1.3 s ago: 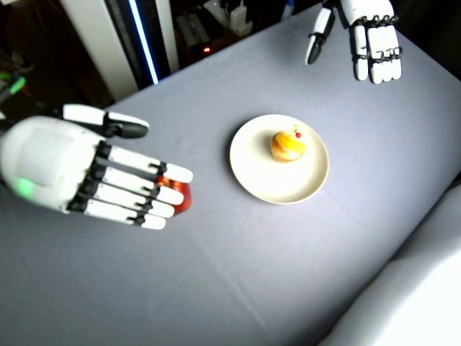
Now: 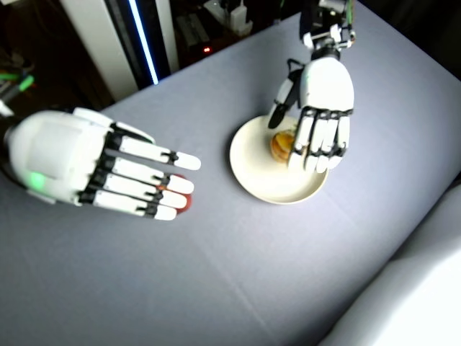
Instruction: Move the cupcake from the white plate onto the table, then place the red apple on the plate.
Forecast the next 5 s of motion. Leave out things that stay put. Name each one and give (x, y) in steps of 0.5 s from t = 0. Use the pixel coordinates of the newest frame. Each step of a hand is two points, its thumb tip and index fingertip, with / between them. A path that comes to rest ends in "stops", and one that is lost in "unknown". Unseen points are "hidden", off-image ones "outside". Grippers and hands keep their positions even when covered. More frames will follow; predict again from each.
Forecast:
orange frosted cupcake: (287, 146) (291, 142) (333, 106) (330, 102) stops
left robot hand: (153, 144)/(200, 164) (153, 149)/(197, 170) (152, 144)/(195, 171) (150, 146)/(194, 172) (149, 145)/(193, 171) (149, 143)/(193, 169) (151, 153)/(204, 183) (152, 170)/(199, 197) (212, 153)/(246, 166) (262, 125)/(300, 129) (234, 113)/(298, 121)
right robot hand: (271, 127)/(292, 168) (287, 128)/(293, 155) (327, 90)/(337, 120) (321, 91)/(333, 112) (318, 89)/(340, 115) (315, 85)/(349, 113) (304, 66)/(354, 82) (299, 57)/(355, 64) (301, 55)/(357, 59) (301, 52)/(359, 53) (299, 48)/(362, 46)

